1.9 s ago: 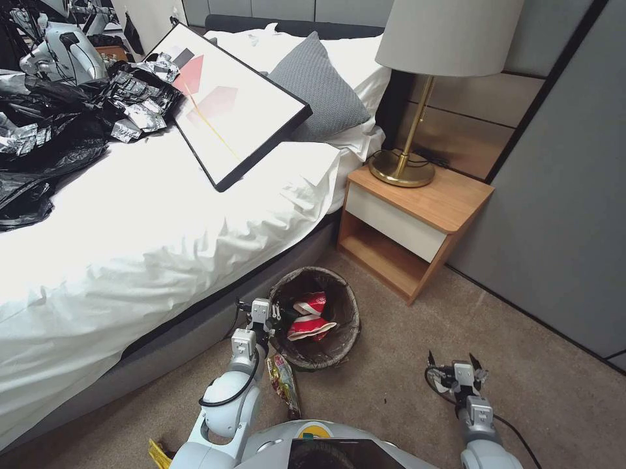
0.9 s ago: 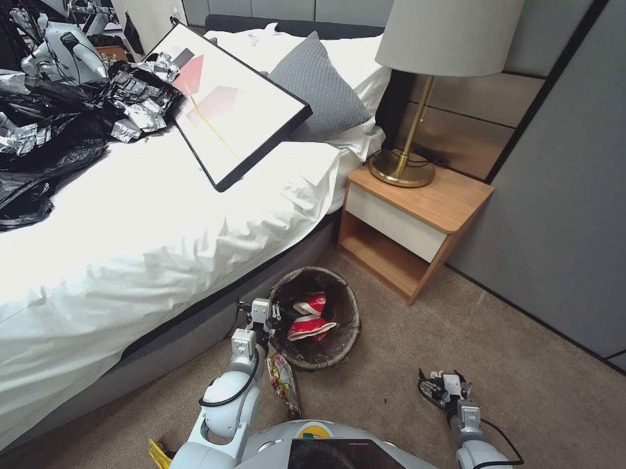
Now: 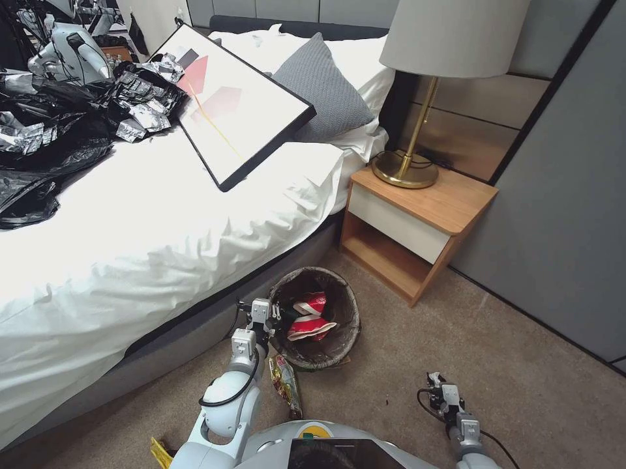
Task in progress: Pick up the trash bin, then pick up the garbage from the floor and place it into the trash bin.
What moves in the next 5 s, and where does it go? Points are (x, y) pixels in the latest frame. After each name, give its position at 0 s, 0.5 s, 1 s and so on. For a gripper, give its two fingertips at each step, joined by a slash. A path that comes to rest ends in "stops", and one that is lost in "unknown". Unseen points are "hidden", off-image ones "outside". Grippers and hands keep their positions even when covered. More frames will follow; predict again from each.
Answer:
crumpled white tissue: (436, 380) (438, 383) (434, 328) (362, 286) (317, 313) (316, 321) (316, 338) stops
robot's right gripper: (444, 390)/(437, 389) (442, 390)/(442, 390) (430, 315)/(430, 315) (345, 278)/(345, 278) (309, 309)/(309, 309) (315, 306)/(302, 322) (326, 300)/(298, 332) (401, 261)/(357, 274) (440, 286)/(394, 289) stops

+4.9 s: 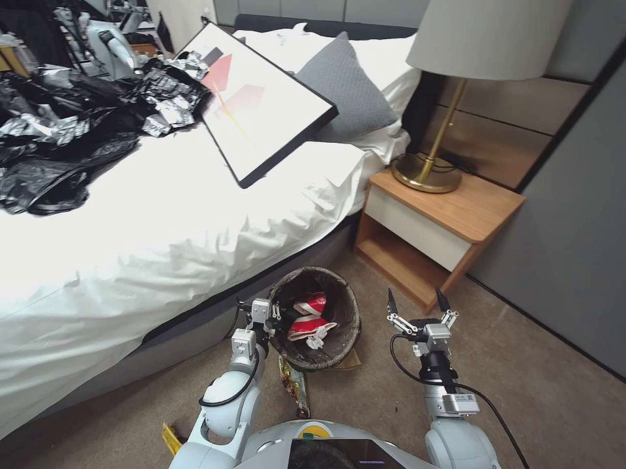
brown paper bag: (338, 356) (350, 359) (360, 362) (360, 362) (360, 362) (360, 360) (359, 356) (356, 354) (357, 355) (357, 356) (374, 324)
colorful foil snack wrapper: (293, 384) (306, 385) (316, 386) stops
robot's right gripper: (435, 288)/(391, 291) (436, 285)/(392, 287) (434, 290)/(392, 295) (415, 304)/(382, 318) (395, 340)/(379, 369) (381, 348)/(369, 378) (370, 345)/(359, 369) (367, 351)/(362, 361) (367, 356)/(367, 358) (368, 356)/(368, 356) (389, 354)/(389, 354)

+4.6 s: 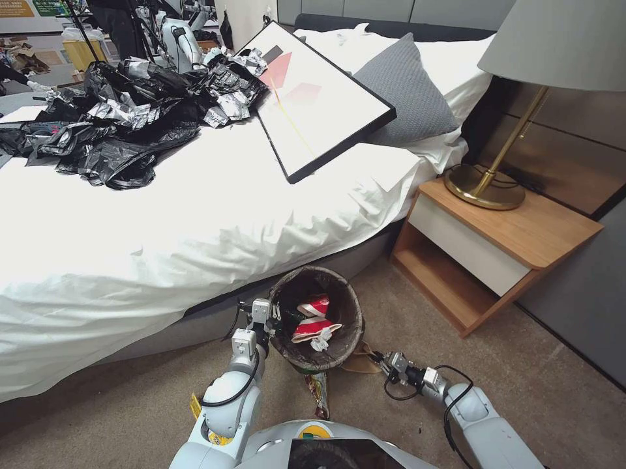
brown paper bag: (357, 357) (378, 316) (399, 275) (387, 269) (354, 284) (320, 300) (307, 308) (309, 319) stops
robot's right gripper: (368, 355)/(368, 355) (399, 349)/(398, 349) (432, 288)/(432, 288) (373, 261)/(372, 261) (342, 272)/(342, 272) (326, 307)/(326, 307) (330, 303)/(318, 316) (341, 298)/(314, 327) (346, 293)/(318, 324) (422, 264)/(377, 272) (443, 294)/(399, 295)

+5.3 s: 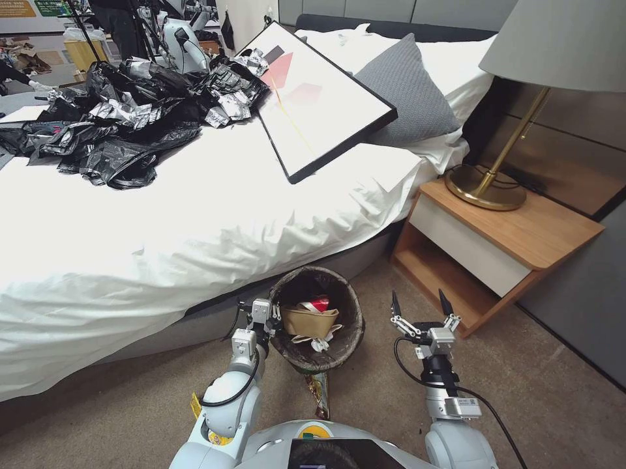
crumpled white tissue: (321, 342) (322, 342) (323, 343) (330, 344) (334, 345) (334, 345) (319, 343) stops
colorful foil snack wrapper: (316, 386) (320, 386) (325, 387) (340, 389) (352, 390) (354, 388) (352, 358) (351, 346) stops
robot's right gripper: (439, 291)/(395, 292) (439, 288)/(395, 290) (436, 284)/(392, 287) (435, 281)/(391, 284) (433, 278)/(390, 282) (431, 278)/(388, 282) (430, 279)/(388, 283) (433, 273)/(390, 277) (432, 265)/(388, 270) (417, 262)/(380, 265) (388, 296)/(358, 303)

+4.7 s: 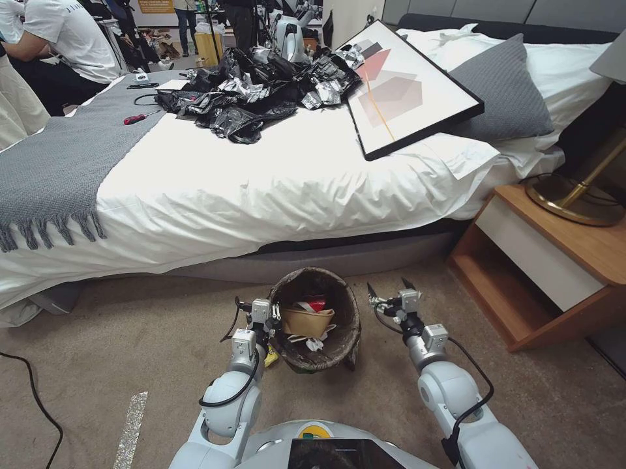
round lined trash bin: (314, 320) (314, 320) (311, 319) (302, 310) (301, 308) (303, 309) (303, 310) (304, 311) stops
crumpled white tissue: (315, 342) (315, 342) (313, 341) (307, 332) (306, 330) (307, 331) (308, 331) stops
brown paper bag: (307, 321) (307, 321) (304, 321) (297, 310) (297, 307) (298, 308) (298, 309) (298, 310) stops
colorful foil snack wrapper: (350, 343) (350, 343) (350, 343) (350, 343) (351, 342) (353, 340) (355, 339) (358, 338) (360, 337) (365, 330) (379, 277)
robot's left gripper: (280, 291)/(280, 291) (280, 291)/(280, 291) (279, 291)/(280, 291) (265, 282)/(265, 282) (266, 283)/(266, 283) (266, 283)/(266, 283) (267, 284)/(268, 284) stops
robot's right gripper: (400, 280)/(367, 285) (381, 303)/(352, 311) (381, 303)/(352, 312) (377, 308)/(349, 317) (376, 323)/(348, 332) (365, 334)/(338, 343) (363, 334)/(341, 342) (358, 337)/(349, 340) (356, 338)/(356, 338) (360, 330)/(360, 330) (382, 277)/(382, 277)

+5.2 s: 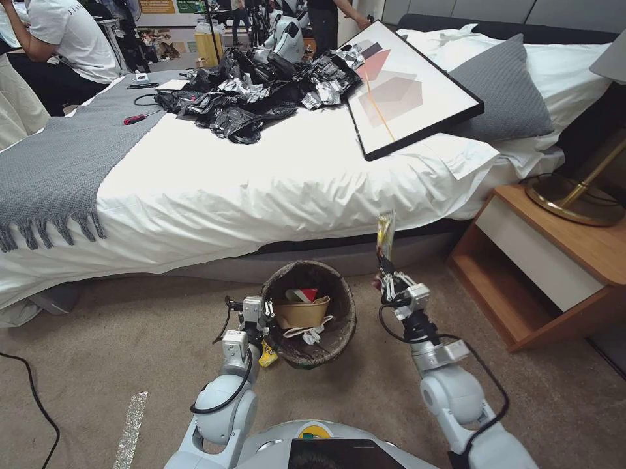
colorful foil snack wrapper: (384, 252) (312, 274) (298, 303) (297, 314) (298, 321) (297, 322) (295, 320) stops
robot's right gripper: (376, 248)/(376, 248) (310, 290)/(310, 291) (298, 319)/(298, 319) (300, 318)/(295, 324) (308, 312)/(289, 336) (316, 309)/(289, 343) (355, 251)/(316, 278) (430, 271)/(386, 274) (428, 277)/(385, 279) (426, 273)/(383, 275) (424, 272)/(382, 275)

